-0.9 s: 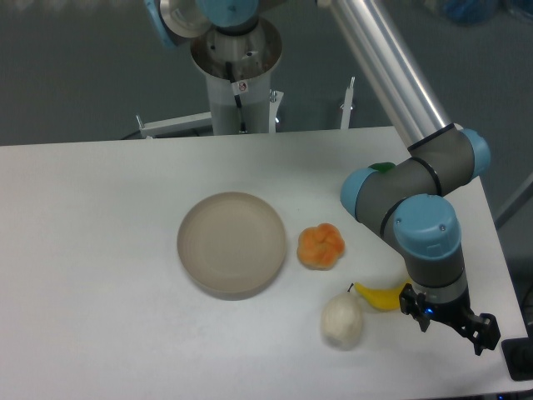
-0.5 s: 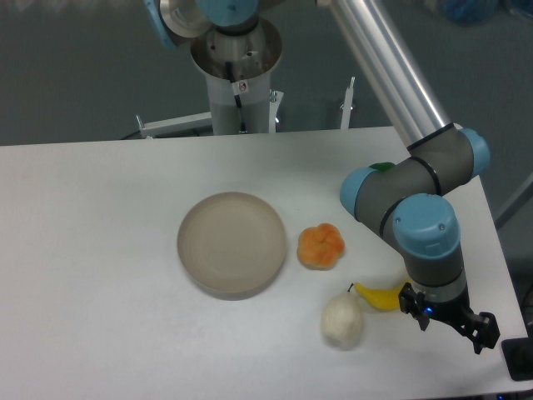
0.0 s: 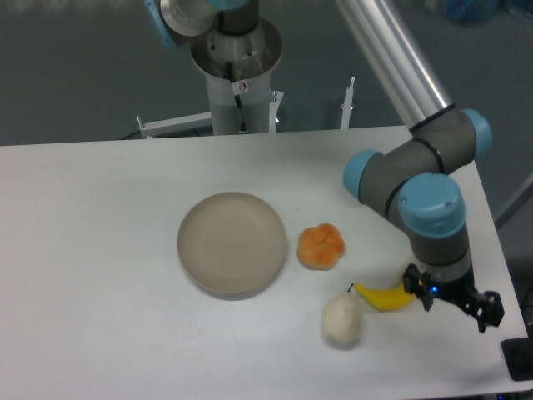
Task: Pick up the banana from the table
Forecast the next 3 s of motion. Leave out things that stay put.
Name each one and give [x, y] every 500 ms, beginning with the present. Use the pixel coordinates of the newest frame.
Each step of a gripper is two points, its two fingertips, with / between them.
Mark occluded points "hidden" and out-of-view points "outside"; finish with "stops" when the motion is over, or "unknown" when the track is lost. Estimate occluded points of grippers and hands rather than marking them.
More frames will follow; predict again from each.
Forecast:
yellow banana: [398, 292] [398, 292] [398, 292] [398, 292] [398, 292] [400, 297] [415, 287]
gripper: [482, 325]/[432, 305] [474, 286]/[428, 264] [456, 286]/[414, 263] [441, 288]/[398, 269] [436, 290]/[402, 275] [427, 287]/[411, 279] [441, 281]/[425, 273]

